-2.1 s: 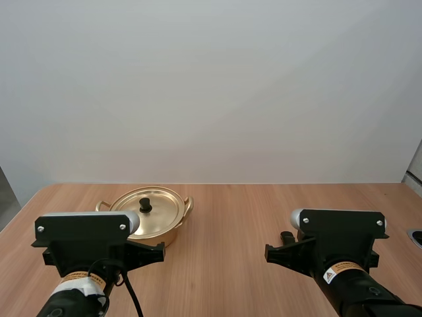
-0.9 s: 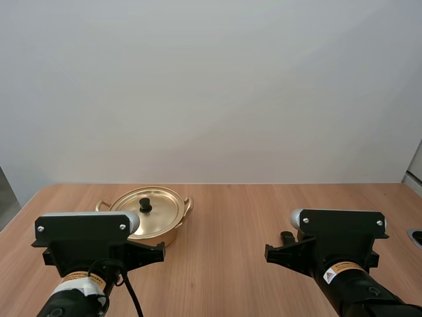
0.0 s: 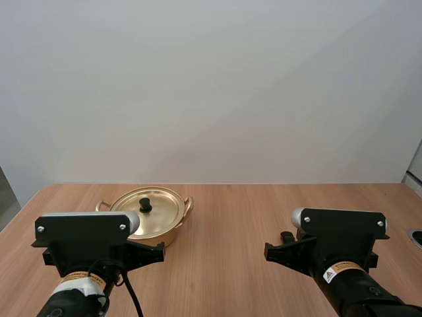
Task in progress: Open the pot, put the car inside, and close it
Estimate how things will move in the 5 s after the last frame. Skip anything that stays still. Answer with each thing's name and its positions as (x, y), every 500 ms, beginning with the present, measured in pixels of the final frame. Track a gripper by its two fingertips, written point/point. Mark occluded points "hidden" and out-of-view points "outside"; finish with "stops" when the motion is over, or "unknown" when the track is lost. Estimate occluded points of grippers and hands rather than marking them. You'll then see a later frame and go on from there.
robot's left gripper: (124, 225)/(124, 225) (124, 221)/(124, 221) (117, 206)/(117, 206) (104, 186)/(104, 186) (119, 186)/(119, 186) (136, 168)/(136, 168) (136, 170)/(136, 170) (138, 174)/(145, 178) (132, 183)/(156, 194) (135, 197)/(158, 207) (136, 198)/(159, 208)
robot's right gripper: (303, 233)/(303, 233) (303, 233)/(303, 233) (310, 221)/(310, 221) (309, 205)/(309, 205) (318, 207)/(318, 207) (325, 220)/(325, 220) stops

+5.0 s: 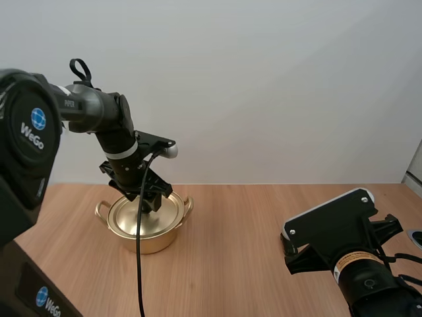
gold pot lid with black knob: (146, 212) (146, 212) (146, 212) (146, 212) (146, 212) (146, 208) (148, 176) (137, 59) hidden hidden hidden
robot's left gripper: (136, 198)/(159, 208) (136, 199)/(159, 209) (136, 199)/(159, 209) (138, 201)/(157, 210) (139, 204)/(156, 211) (143, 204)/(152, 209) (143, 172)/(152, 176) (134, 56)/(149, 60) outside outside outside
robot's right gripper: (327, 221)/(327, 221) (327, 221)/(327, 221) (327, 221)/(327, 221) (327, 221)/(327, 221) (327, 221)/(327, 221) (327, 221)/(327, 221) (327, 222)/(327, 222) (329, 215)/(329, 215) (347, 212)/(347, 212) (309, 209)/(309, 209) (298, 209)/(298, 209)

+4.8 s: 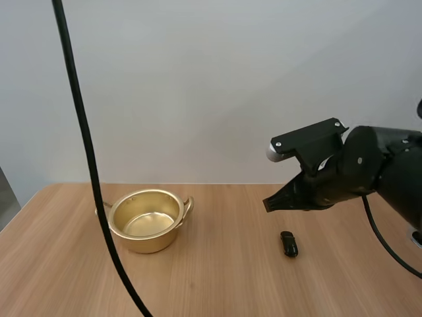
black toy car: (289, 244) (289, 244) (289, 244) (289, 244) (289, 244) (289, 244) (291, 242) (286, 226) (256, 184) (194, 181) (160, 201)
robot's right gripper: (296, 196)/(296, 196) (297, 230)/(297, 230) (293, 235)/(298, 232) (279, 231)/(301, 223) (277, 240)/(299, 233) (277, 243)/(298, 235) (282, 240)/(295, 235) (281, 219)/(294, 214) (255, 183)/(267, 178) (182, 178)/(192, 169) (146, 202)/(155, 189)

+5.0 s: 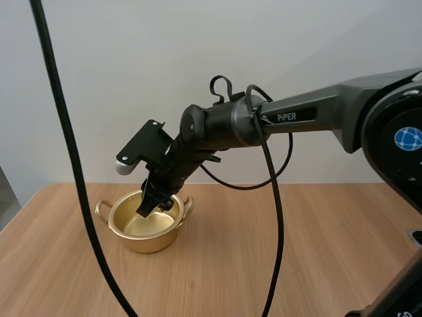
black toy car: (160, 201) (155, 211) (152, 218) (152, 218) (152, 220) (152, 221) (154, 224) stops
robot's right gripper: (146, 202)/(155, 189) (135, 213)/(142, 200) (141, 221)/(148, 208) (142, 220)/(149, 207) (142, 220)/(149, 208) (142, 220)/(149, 208) (143, 225)/(150, 213) stops

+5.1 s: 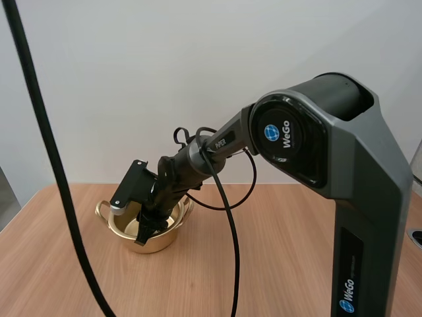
robot's right gripper: (144, 226)/(150, 214) (145, 229)/(151, 216) (143, 231)/(152, 213) (136, 204)/(146, 187) (180, 134)/(180, 134) (266, 109)/(266, 109) (324, 110)/(324, 110) (294, 128)/(294, 128) (302, 148)/(302, 148) (291, 164)/(291, 164) (287, 210)/(287, 210)

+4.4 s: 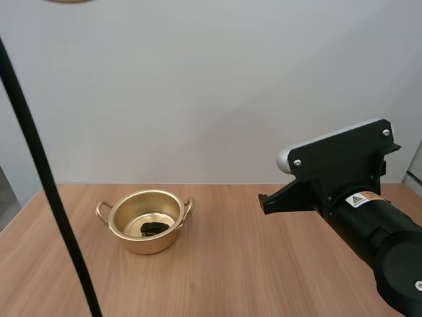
gold pot lid with black knob: hidden hidden hidden (93, 11) (98, 8) (102, 5) (104, 9) (105, 12) (105, 12) (108, 17) (120, 80)
robot's left gripper: outside outside outside/(70, 2) outside/(73, 2) outside outside outside outside/(87, 2) outside/(87, 2) (60, 1)/(91, 8) (93, 90)/(116, 96)
robot's right gripper: (294, 160)/(294, 160) (279, 202)/(279, 202) (288, 214)/(288, 214) (292, 226)/(292, 226) (287, 226)/(287, 226) (290, 227)/(290, 227) (300, 228)/(300, 228) (302, 216)/(302, 216) (300, 211)/(300, 211) (306, 198)/(306, 198) (306, 198)/(306, 198)

